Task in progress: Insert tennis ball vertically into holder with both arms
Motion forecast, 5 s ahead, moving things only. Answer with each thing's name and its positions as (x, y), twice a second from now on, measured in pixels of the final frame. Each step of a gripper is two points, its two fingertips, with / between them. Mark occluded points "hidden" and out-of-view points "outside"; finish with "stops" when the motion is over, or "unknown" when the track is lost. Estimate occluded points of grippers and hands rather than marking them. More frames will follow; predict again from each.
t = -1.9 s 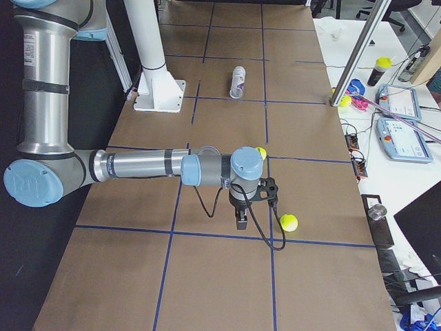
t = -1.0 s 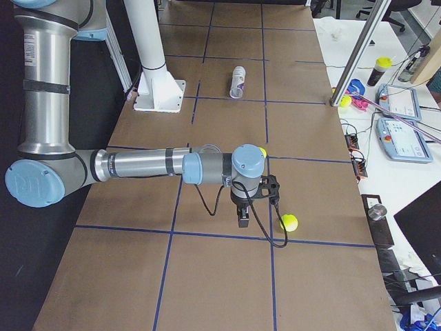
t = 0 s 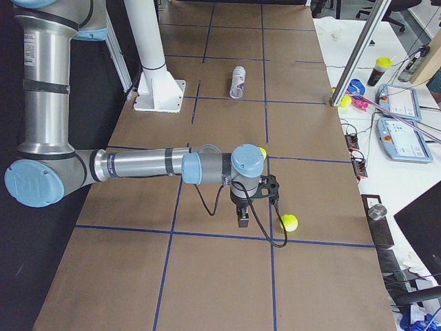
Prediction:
robot's left gripper: outside outside outside/(244, 5) (255, 9)/(248, 13) (258, 28)/(248, 32) (253, 54)/(240, 59) (252, 68)/(237, 71) (246, 75)/(231, 77) (242, 82)/(227, 84) (242, 86)/(228, 88) (244, 89)/(230, 92)

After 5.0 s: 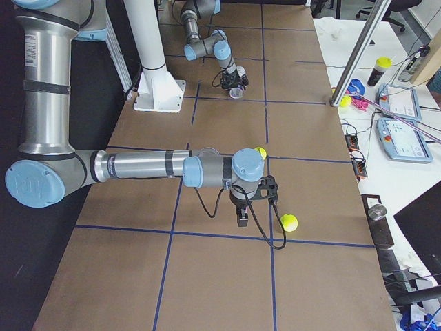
tennis ball can: (238, 82) (238, 82) (239, 82) (240, 83) (247, 77) (252, 73) (255, 74) (257, 75) (254, 77) (252, 80) (251, 81)
robot's left gripper: (244, 89)/(230, 92) (244, 90)/(231, 92) (245, 90)/(232, 92) (246, 90)/(234, 92) (257, 81)/(245, 87) (267, 70)/(256, 79) (270, 61)/(261, 68) (266, 64)/(258, 70) (261, 70)/(254, 76) stops
robot's right gripper: (238, 197)/(240, 221) (238, 197)/(240, 221) (238, 197)/(241, 221) (238, 196)/(241, 220) (239, 195)/(242, 218) (243, 182)/(248, 205) (249, 156)/(256, 178) (255, 137)/(262, 157) (257, 134)/(264, 151) (255, 133)/(259, 148) (255, 137)/(258, 151)

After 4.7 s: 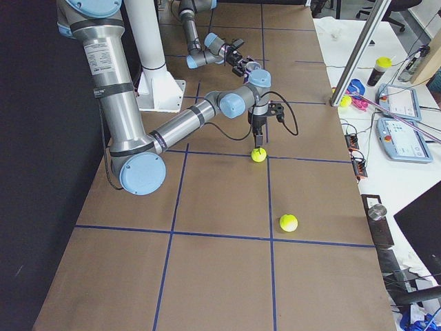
yellow tennis ball: (258, 154) (258, 154) (258, 154) (258, 154) (258, 154) (259, 154) (260, 148) (262, 128) (260, 92) (254, 66) (252, 57)
robot's right gripper: (254, 134)/(257, 148) (257, 140)/(260, 154) (259, 143)/(263, 157) (255, 146)/(259, 160) (253, 148)/(257, 161) (256, 149)/(261, 161) (258, 150)/(261, 159) (264, 124)/(266, 134) (261, 78)/(260, 90) (256, 53)/(253, 65) (254, 53)/(251, 64)

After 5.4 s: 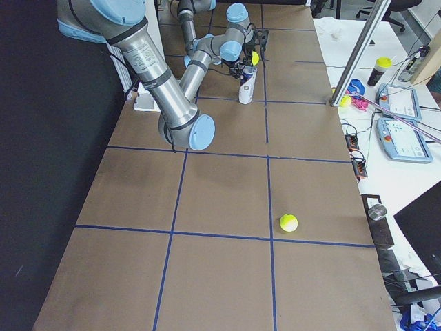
yellow tennis ball: (289, 223) (289, 223) (289, 223) (289, 223) (289, 223) (289, 223) (289, 223) (289, 223) (289, 224) (291, 180) (283, 128)
robot's right gripper: (254, 55)/(251, 66) (253, 53)/(250, 68) (255, 55)/(252, 70) (268, 82)/(267, 98) (285, 131)/(287, 147) (293, 181)/(296, 199) (290, 204)/(294, 221) (286, 212)/(291, 229) (286, 217)/(291, 232) (294, 199)/(297, 211) (283, 122)/(283, 134)

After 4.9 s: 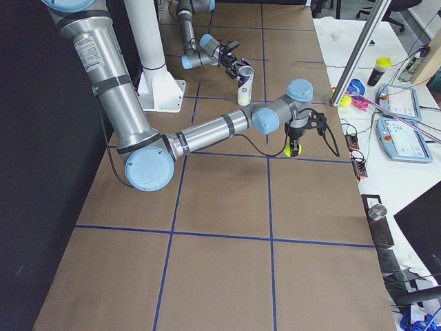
yellow tennis ball: (293, 148) (266, 92) (258, 77) (250, 61) hidden hidden hidden hidden hidden hidden hidden
robot's left gripper: (254, 74)/(245, 81) (254, 74)/(245, 81) (254, 74)/(245, 81) (253, 74)/(245, 81) (254, 74)/(245, 81) (254, 74)/(245, 81) (254, 67)/(244, 73) (254, 53)/(244, 58) (268, 43)/(260, 50) (283, 39)/(278, 47) (278, 26)/(276, 33)
robot's right gripper: (291, 144)/(292, 156) (263, 78)/(260, 89) (250, 57)/(247, 67) (250, 55)/(247, 66) (250, 55)/(246, 67) (251, 55)/(246, 67) (261, 53)/(256, 68) (272, 64)/(267, 81) (274, 89)/(271, 108) (275, 109)/(273, 128) (277, 137)/(276, 158)

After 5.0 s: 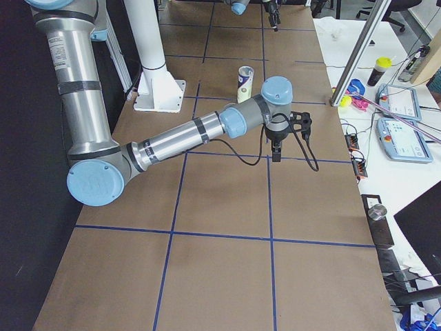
robot's left gripper: (278, 24)/(275, 31) (268, 3)/(266, 9) outside outside outside outside/(240, 2) outside/(240, 3) outside/(240, 2) outside/(240, 1) outside outside
robot's right gripper: (277, 140)/(277, 161) (275, 190)/(277, 214) (263, 215)/(264, 240) (261, 217)/(262, 242) (257, 220)/(258, 245) (256, 222)/(257, 247) (257, 219)/(259, 244) (258, 205)/(260, 229) (250, 201)/(253, 225) (246, 202)/(249, 225) (246, 204)/(249, 227)

